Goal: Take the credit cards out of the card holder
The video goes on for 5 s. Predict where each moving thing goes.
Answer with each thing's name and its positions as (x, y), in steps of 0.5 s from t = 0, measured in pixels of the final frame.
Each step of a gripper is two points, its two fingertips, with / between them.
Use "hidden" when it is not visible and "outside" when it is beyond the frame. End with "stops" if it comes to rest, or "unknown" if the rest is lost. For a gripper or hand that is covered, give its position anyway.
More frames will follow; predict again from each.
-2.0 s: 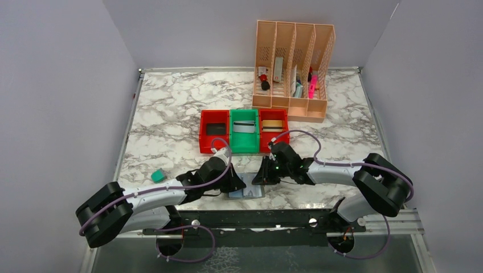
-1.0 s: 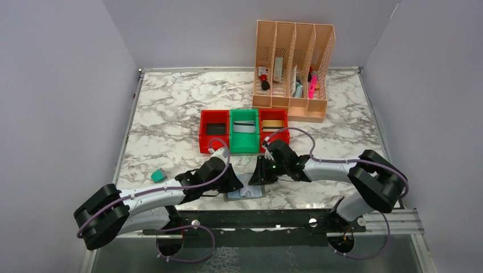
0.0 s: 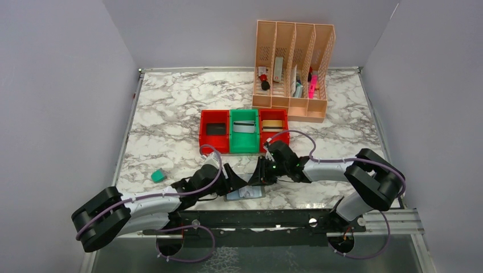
silver credit card: (251, 186) (251, 186) (251, 186) (248, 186) (239, 185) (238, 176) (239, 167) (240, 164) (244, 165) stops
robot's left gripper: (237, 187)/(246, 183) (238, 187)/(244, 184) (242, 187)/(245, 186) (241, 187)/(241, 187) (237, 184)/(237, 184) (235, 178)/(235, 178) (239, 170)/(239, 170) (238, 168)/(238, 168) (241, 167)/(241, 167) stops
robot's right gripper: (249, 183)/(252, 184) (249, 183)/(252, 184) (249, 184)/(252, 184) (249, 184)/(252, 184) (251, 184)/(255, 184) (257, 172)/(263, 172) (266, 161)/(274, 160) (258, 163)/(262, 163) (253, 165)/(254, 165) (250, 167)/(250, 168) (249, 167)/(249, 167)

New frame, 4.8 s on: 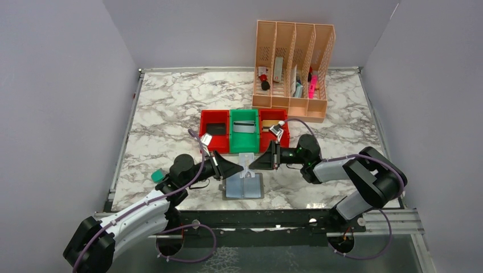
silver credit card: (247, 166) (248, 166) (253, 161) (260, 152) (248, 141) (251, 130) hidden hidden hidden hidden hidden
robot's left gripper: (243, 167)/(243, 167) (241, 170)/(243, 170) (232, 168)/(244, 167) (214, 163)/(231, 160) (198, 159)/(217, 155) (184, 154)/(206, 152) stops
robot's right gripper: (250, 168)/(249, 168) (250, 168)/(250, 168) (254, 162)/(254, 162) (261, 153)/(261, 153) (250, 142)/(250, 142) (254, 129)/(254, 129) (245, 123)/(245, 123) (244, 127)/(244, 127) (244, 123)/(245, 123) (243, 128)/(245, 124) (243, 129)/(246, 124)

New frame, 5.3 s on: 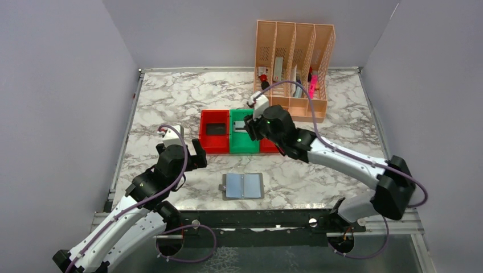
grey card holder with blue sleeves: (243, 186) (243, 186) (243, 186) (240, 186) (237, 187) stops
robot's left gripper: (182, 154)/(204, 151) (212, 163)/(228, 165) (227, 178)/(234, 179) (232, 189)/(233, 189) (233, 189)/(234, 190) (232, 185)/(233, 185) (219, 182)/(226, 182) (219, 186)/(224, 186) stops
robot's right gripper: (244, 127)/(252, 121) (256, 177)/(263, 177) (253, 183)/(260, 183) (251, 185)/(254, 185) (242, 181)/(245, 181) (236, 182)/(239, 181) (240, 179)/(246, 179) (241, 184)/(247, 184) (235, 184)/(239, 183) (225, 183)/(229, 182) (226, 186)/(231, 185)

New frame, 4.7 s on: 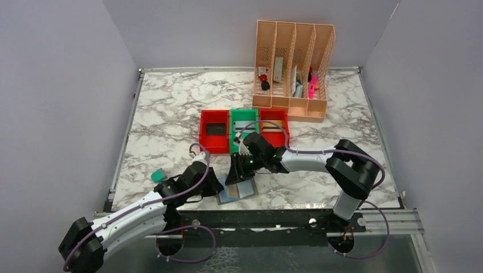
robot's right gripper: (226, 184)/(231, 183) (228, 186)/(233, 185) (231, 186)/(237, 184) (234, 188)/(237, 188) (234, 184)/(239, 184) (241, 179)/(248, 178) (236, 187)/(241, 186) (246, 180)/(253, 179) (246, 186)/(247, 186) (246, 184)/(247, 184) (238, 179)/(243, 178)

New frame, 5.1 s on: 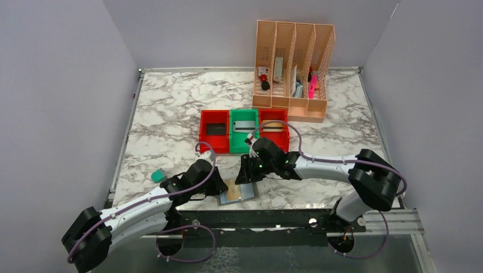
gold credit card: (233, 190) (232, 190) (235, 191) (236, 191) (237, 191) (238, 191) (239, 191) (244, 189) stops
robot's left gripper: (225, 188)/(228, 188) (225, 188)/(227, 188) (225, 189)/(227, 189) (226, 185)/(232, 185) (231, 188)/(234, 188) (232, 190)/(233, 190) (232, 189)/(234, 190) (233, 189)/(233, 189) (231, 187)/(233, 187) (230, 184)/(236, 185) (238, 185)/(241, 185)
robot's right gripper: (236, 183)/(241, 182) (237, 190)/(238, 189) (241, 190)/(241, 190) (243, 191)/(243, 191) (243, 190)/(244, 191) (244, 191)/(244, 191) (245, 189)/(245, 189) (251, 186)/(251, 186) (249, 189)/(251, 190) stops

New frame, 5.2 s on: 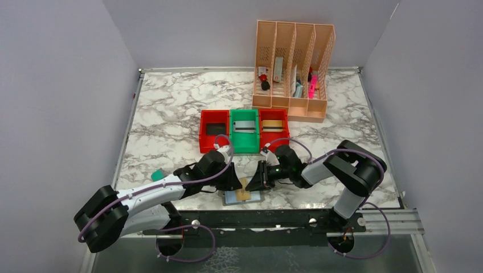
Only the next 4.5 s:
gold credit card: (243, 189) (241, 190) (239, 190) (240, 190) (243, 187) (254, 173) (265, 159) (287, 137) hidden hidden
robot's left gripper: (240, 186)/(242, 186) (239, 192)/(240, 192) (237, 192)/(238, 192) (232, 191)/(234, 191) (234, 192)/(234, 192) (232, 191)/(234, 191) (222, 178)/(236, 179) (211, 156)/(232, 157) (190, 152)/(212, 152) (184, 152)/(206, 151)
robot's right gripper: (246, 189)/(248, 190) (245, 189)/(247, 190) (242, 188)/(244, 189) (241, 187)/(244, 187) (242, 187)/(242, 187) (255, 176)/(255, 176) (267, 157)/(267, 157) (287, 137)/(287, 137) (275, 123)/(275, 123) (275, 120)/(275, 120)

